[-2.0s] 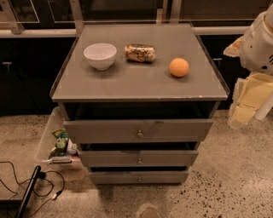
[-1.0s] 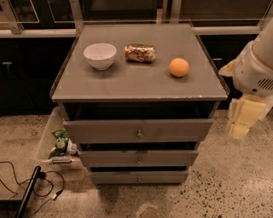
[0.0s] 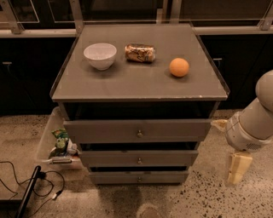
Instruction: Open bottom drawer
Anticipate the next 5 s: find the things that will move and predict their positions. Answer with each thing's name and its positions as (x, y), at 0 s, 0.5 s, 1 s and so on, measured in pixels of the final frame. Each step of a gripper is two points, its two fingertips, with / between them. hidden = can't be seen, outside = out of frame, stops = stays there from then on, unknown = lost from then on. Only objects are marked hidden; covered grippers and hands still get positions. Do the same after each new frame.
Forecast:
robot gripper with tan fingers: (211, 123)/(230, 184) (208, 132)/(225, 191) (202, 144)/(217, 197) (198, 151)/(209, 200) (195, 155)/(206, 202) (191, 158)/(202, 203) (183, 165)/(192, 207) (180, 169)/(186, 209) (178, 171)/(182, 210) (177, 172)/(179, 210) (173, 169)/(174, 208)

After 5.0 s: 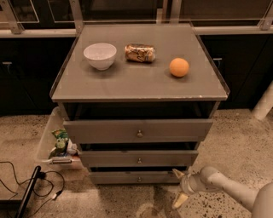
gray drawer with brass knob: (139, 175) (139, 175) (139, 175) (139, 175) (139, 175) (139, 176) (139, 178) (139, 180) stops
robot gripper with tan fingers: (173, 169)/(174, 208) (170, 167)/(169, 202) (167, 167)/(165, 199) (167, 167)/(164, 197) (166, 168)/(163, 195) (165, 169)/(162, 191) (163, 171)/(161, 183) (162, 175)/(162, 187) (163, 175)/(162, 187) (164, 175)/(163, 189) (169, 176)/(167, 196)

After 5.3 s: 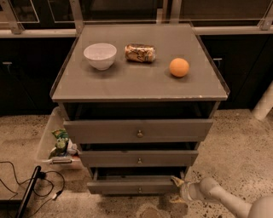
gray drawer with brass knob: (139, 181) (139, 184) (139, 184) (139, 184) (138, 185) (139, 185) (139, 185) (139, 187) stops
robot gripper with tan fingers: (171, 177)/(170, 201) (171, 182)/(170, 197) (172, 184)/(171, 196) (172, 184)/(171, 196) (171, 184)/(170, 196) (172, 179)/(173, 208) (171, 179)/(171, 208) (171, 185)/(171, 206) (172, 191)/(171, 204) stops

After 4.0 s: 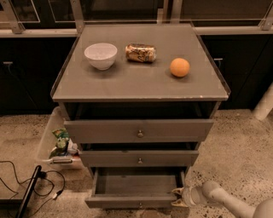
gray drawer with brass knob: (139, 188) (139, 188) (139, 189) (139, 189) (139, 190) (139, 191) (139, 192) (139, 192) (139, 192) (139, 193) (139, 194)
robot gripper with tan fingers: (172, 191)/(171, 204) (172, 192)/(172, 204) (172, 192)/(172, 204) (172, 192)/(172, 205) (173, 194)/(172, 207) (173, 197)/(173, 210) (173, 198)/(173, 211) (173, 198)/(173, 211) (173, 198)/(173, 211) (175, 196)/(177, 216) (176, 199)/(178, 216)

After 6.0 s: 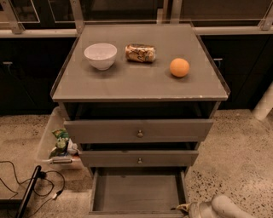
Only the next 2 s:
robot gripper with tan fingers: (176, 208)/(177, 216) (177, 199)/(179, 216) (178, 196)/(180, 216) (179, 193)/(182, 216) (180, 188)/(184, 216)

